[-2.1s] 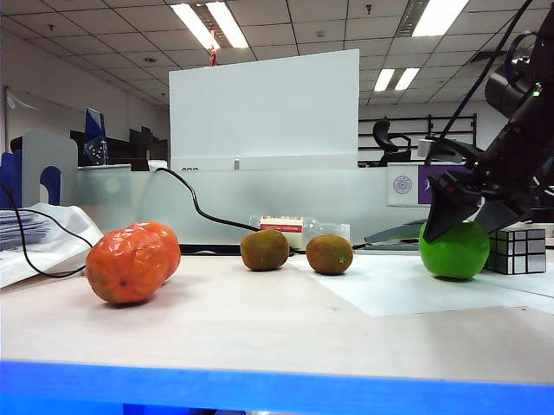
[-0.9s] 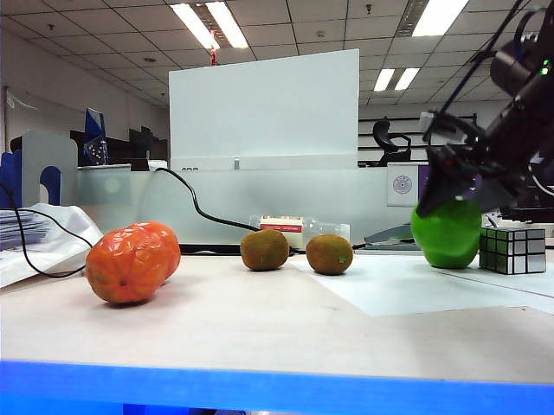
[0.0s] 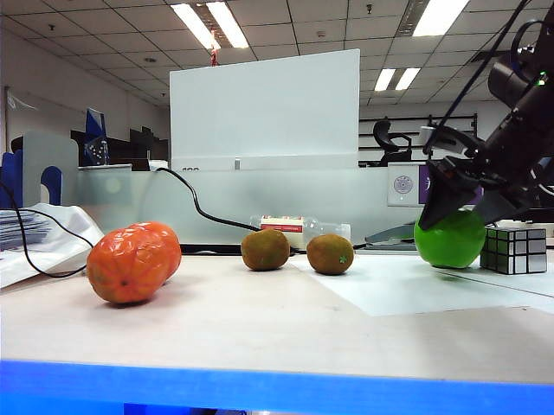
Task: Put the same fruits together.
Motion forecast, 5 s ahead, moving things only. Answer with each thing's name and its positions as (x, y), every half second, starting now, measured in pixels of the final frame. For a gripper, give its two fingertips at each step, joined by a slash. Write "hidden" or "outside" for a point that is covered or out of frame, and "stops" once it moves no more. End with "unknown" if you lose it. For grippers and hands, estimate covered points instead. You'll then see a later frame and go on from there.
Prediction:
green apple: (449, 238) (449, 226) (445, 230) (427, 248) (421, 254) stops
robot's right gripper: (423, 227)/(464, 233) (424, 216)/(460, 222) (415, 197)/(458, 210) (428, 211)/(470, 219) (423, 161)/(463, 170) outside outside outside outside outside outside

